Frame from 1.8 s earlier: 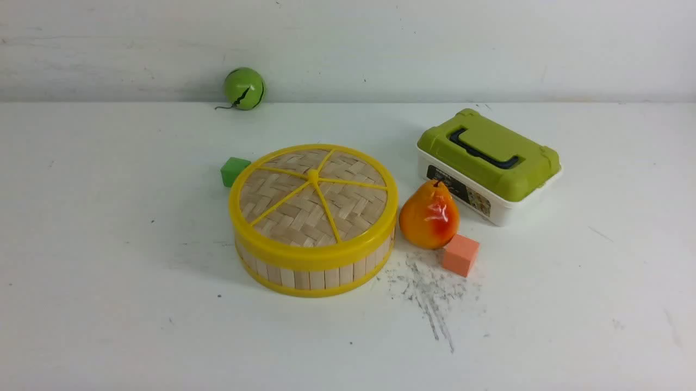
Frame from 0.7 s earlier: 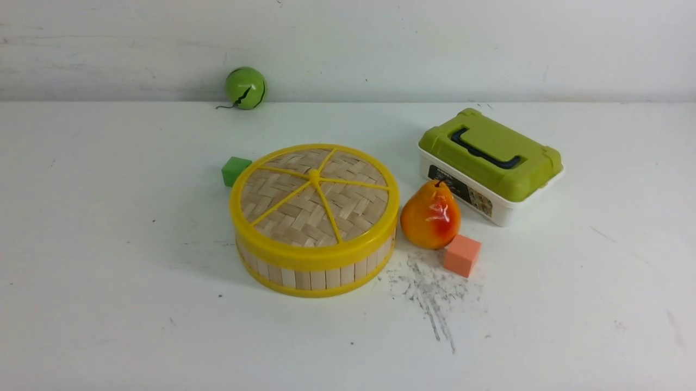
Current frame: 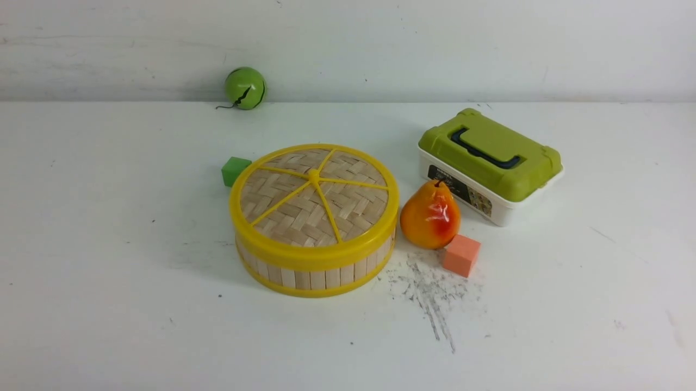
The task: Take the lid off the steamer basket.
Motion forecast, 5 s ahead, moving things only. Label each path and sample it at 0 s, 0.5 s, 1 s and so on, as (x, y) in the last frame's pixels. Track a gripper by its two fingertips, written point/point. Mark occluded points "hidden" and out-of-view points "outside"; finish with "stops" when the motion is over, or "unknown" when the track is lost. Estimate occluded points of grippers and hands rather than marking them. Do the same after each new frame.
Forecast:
yellow-rimmed woven steamer lid: (314, 201) (314, 201) (314, 201) (314, 201) (314, 201) (314, 201) (314, 201) (314, 201) (255, 121) (181, 20) (88, 100)
robot's left gripper: outside outside outside (68, 301)/(77, 298) (248, 252)/(255, 249) (304, 152)/(320, 154) (304, 161)/(339, 167) (309, 172)/(330, 177) (314, 173)/(323, 174) outside outside/(8, 112)

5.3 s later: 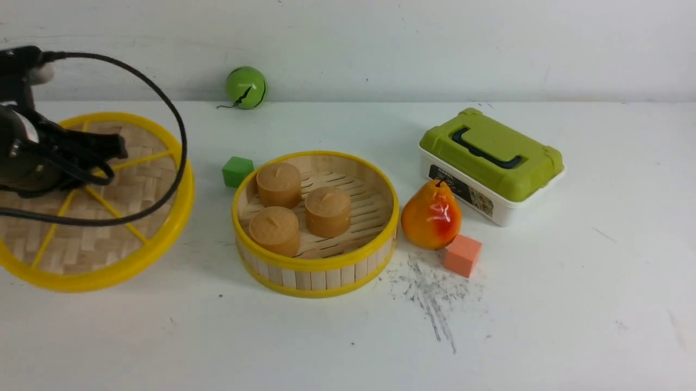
yellow-rimmed woven steamer lid: (89, 201) (131, 246) (136, 260) stops
robot's left gripper: (71, 175)/(83, 173) (121, 230)/(137, 227) (74, 158)/(99, 151) outside outside outside outside outside outside stops

